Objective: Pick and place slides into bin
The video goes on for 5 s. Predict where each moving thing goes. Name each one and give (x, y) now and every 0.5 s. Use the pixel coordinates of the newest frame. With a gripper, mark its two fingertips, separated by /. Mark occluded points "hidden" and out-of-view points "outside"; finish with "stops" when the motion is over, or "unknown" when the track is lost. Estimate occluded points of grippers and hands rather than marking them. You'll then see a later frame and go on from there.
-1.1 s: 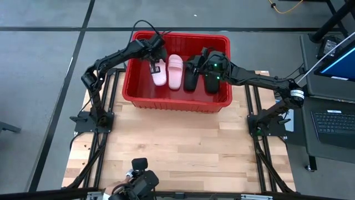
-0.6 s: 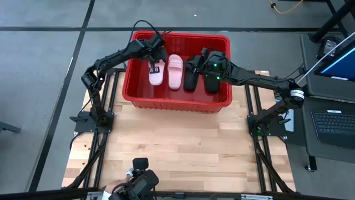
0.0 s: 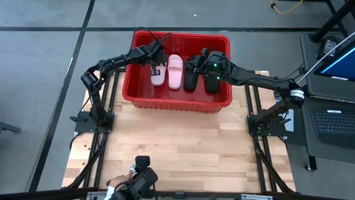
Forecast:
robot's left gripper: (159, 60)/(159, 61) (160, 60)/(160, 60) (160, 63)/(160, 63) (160, 62)/(160, 64) (160, 60)/(160, 65) (163, 58)/(164, 62) (159, 69)/(159, 69) (151, 99)/(151, 99) (144, 108)/(144, 108) (130, 98)/(130, 98) (136, 100)/(136, 100)
robot's right gripper: (183, 63)/(183, 63) (183, 63)/(183, 63) (183, 64)/(183, 64) (184, 65)/(184, 64) (184, 66)/(184, 66) (183, 69)/(183, 69) (185, 73)/(185, 73) (176, 106)/(176, 106) (176, 129)/(176, 129) (176, 133)/(176, 132) (175, 129)/(175, 129)

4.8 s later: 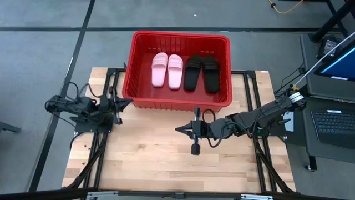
robot's right gripper: (175, 130)/(175, 130) (175, 129)/(175, 129) (175, 129)/(175, 128) (193, 121)/(193, 121) (216, 122)/(216, 122) (228, 125)/(228, 125) (232, 125)/(232, 125) (235, 129)/(235, 128) (227, 131)/(227, 131) stops

